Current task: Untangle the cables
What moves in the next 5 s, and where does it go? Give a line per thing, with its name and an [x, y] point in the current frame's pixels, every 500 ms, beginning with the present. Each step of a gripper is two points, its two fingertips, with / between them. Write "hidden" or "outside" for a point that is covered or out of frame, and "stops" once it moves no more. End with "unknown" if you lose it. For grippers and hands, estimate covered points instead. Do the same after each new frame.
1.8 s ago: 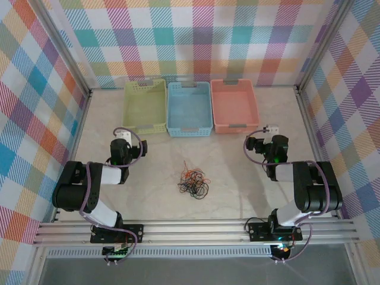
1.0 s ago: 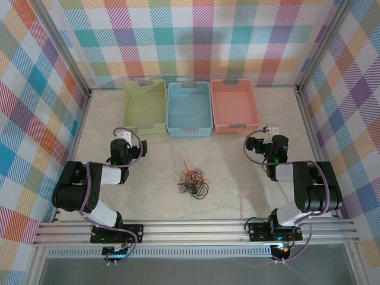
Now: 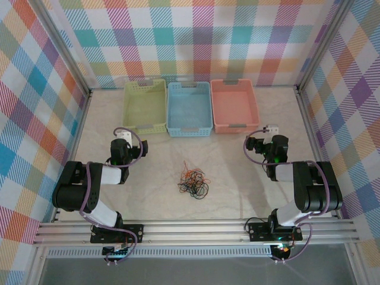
robot's left gripper: [122, 142]/[142, 141] [115, 133]/[136, 131] [112, 133]/[129, 122] [139, 148]/[152, 137] [134, 151]/[149, 144] [130, 157]/[147, 151] [129, 158]/[146, 151] [129, 158]/[146, 151] [130, 158]/[146, 151] [131, 158]/[147, 150] [134, 158]/[149, 149]
robot's right gripper: [250, 136]/[270, 135] [256, 130]/[276, 131] [257, 124]/[276, 126] [228, 129]/[240, 128] [202, 158]/[213, 156] [195, 168]/[205, 162] [195, 178]/[203, 171] [193, 173]/[198, 169] [193, 168]/[194, 167] [191, 172]/[195, 166] [189, 172]/[194, 164]

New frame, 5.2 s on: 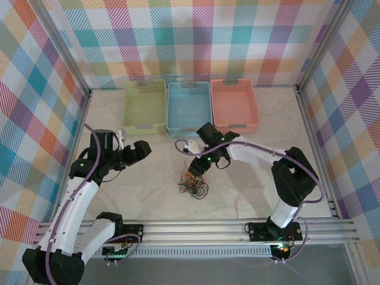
thin orange cable: [192, 175] [192, 174] [191, 173] [196, 166] [197, 165] [198, 164] [200, 162] [203, 160] stops
robot's left gripper: [135, 158]/[150, 149] [135, 158]/[150, 149] [140, 160]/[155, 151] [162, 168]/[175, 163] [174, 176]/[184, 173] [181, 175]/[186, 174] [182, 174]/[182, 174] [181, 176]/[181, 176] [176, 159]/[189, 158] [189, 153]/[200, 156] [197, 151]/[204, 153]
robot's right gripper: [190, 172]/[195, 164] [194, 174]/[197, 169] [194, 163]/[194, 163] [203, 153]/[204, 153] [204, 153]/[204, 153] [204, 154]/[204, 154] [208, 155]/[209, 154] [214, 147]/[215, 146] [213, 147]/[213, 147] stops

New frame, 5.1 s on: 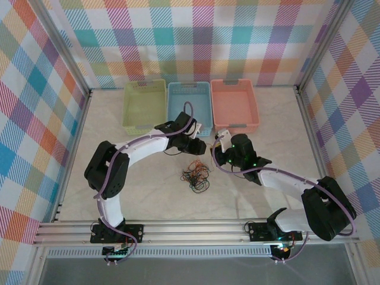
thin orange cable: [203, 160] [210, 156] [211, 157] [211, 158] [211, 158] [211, 157] [213, 155] [215, 151] [218, 147] [216, 150] [216, 150]
black, green and orange cable tangle: [196, 178] [202, 168] [205, 168] [205, 168] [205, 168] [205, 167] [205, 165] [204, 163] stops
robot's left gripper: [198, 150]/[204, 151] [198, 152]/[202, 152] [194, 154]/[203, 155] [200, 143]/[211, 154] [210, 141]/[215, 149] [213, 146]/[217, 151] [207, 143]/[208, 144] [190, 143]/[192, 143] [176, 143]/[178, 143] [185, 144]/[196, 149] [211, 141]/[218, 148]
robot's right gripper: [211, 148]/[212, 148] [215, 144]/[216, 144] [215, 147]/[215, 147] [215, 147]/[215, 147] [216, 146]/[217, 146] [215, 146]/[216, 146] [216, 143]/[217, 143] [223, 142]/[223, 142] [243, 138]/[243, 138] [233, 142]/[234, 142] [229, 143]/[230, 143]

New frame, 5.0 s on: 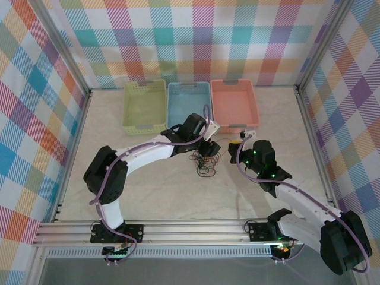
thin orange cable: [216, 150] [215, 148] [214, 145] [213, 146] [213, 148] [206, 151] [196, 154] [189, 156] [190, 162] [193, 162] [201, 158]
black, green and orange cable tangle: [205, 161] [203, 161] [202, 160] [180, 159] [160, 159] [165, 165] [169, 171] [170, 173] [170, 174] [170, 174] [174, 172]
robot's left gripper: [211, 141]/[218, 148] [208, 133]/[214, 137] [190, 134]/[194, 135] [167, 138]/[171, 139] [157, 138]/[161, 138] [157, 140]/[160, 141] [168, 144]/[171, 144] [182, 147]/[184, 148] [190, 155]/[191, 155] [188, 155]/[190, 155] [181, 155]/[184, 156]
robot's right gripper: [229, 143]/[230, 142] [227, 140]/[228, 140] [230, 139]/[231, 139] [243, 141]/[243, 141] [248, 142]/[249, 142] [247, 141]/[248, 141] [226, 142]/[237, 141] [194, 161]/[201, 152] [192, 159]/[199, 149] [193, 154]/[193, 153] [209, 142]/[209, 142]

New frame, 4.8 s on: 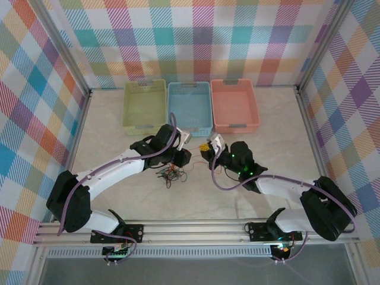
thin orange cable: [197, 161] [207, 153] [223, 151] [241, 156] [238, 157] [230, 156] [221, 151] [208, 123] [196, 96] [193, 97] [193, 105]
black, green and orange cable tangle: [172, 173] [177, 171] [164, 169] [169, 170] [175, 174] [182, 178] [187, 182] stops
robot's left gripper: [186, 156]/[189, 157] [177, 151]/[179, 152] [171, 148]/[174, 149] [166, 149]/[169, 150] [173, 152]/[176, 153] [175, 150]/[185, 154] [163, 147]/[175, 150] [157, 143]/[170, 145] [155, 143]/[169, 144] [155, 143]/[170, 145] [161, 146]/[175, 149]
robot's right gripper: [200, 147]/[201, 147] [218, 138]/[218, 138] [246, 136]/[247, 136] [263, 140]/[263, 141] [246, 138]/[247, 138] [239, 136]/[239, 136] [231, 136]/[231, 136] [224, 98]/[224, 98] [208, 53]/[208, 53] [196, 76]/[200, 78] [202, 109]/[207, 107]

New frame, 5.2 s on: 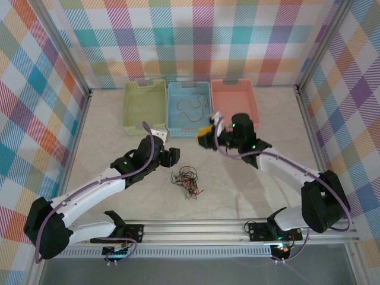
black, green and orange cable tangle: [187, 182] [187, 182] [187, 182] [189, 180] [193, 176] [197, 171] [198, 170] [200, 167] [202, 165] stops
robot's left gripper: [162, 147]/[176, 150] [158, 145]/[172, 147] [155, 145]/[170, 146] [155, 145]/[170, 146] [161, 147]/[175, 149] [174, 153]/[186, 156] [189, 152]/[198, 154] [191, 149]/[199, 152] [193, 152]/[203, 155] [196, 156]/[205, 159] [196, 163]/[202, 165]
robot's right gripper: [196, 136]/[200, 132] [186, 176]/[187, 168] [183, 181]/[184, 175] [185, 179]/[185, 179] [190, 165]/[190, 164] [198, 156]/[198, 156] [200, 154]/[200, 154] [204, 150]/[205, 150] [205, 149]/[205, 148] [207, 148]/[207, 148] [209, 146]/[210, 146]

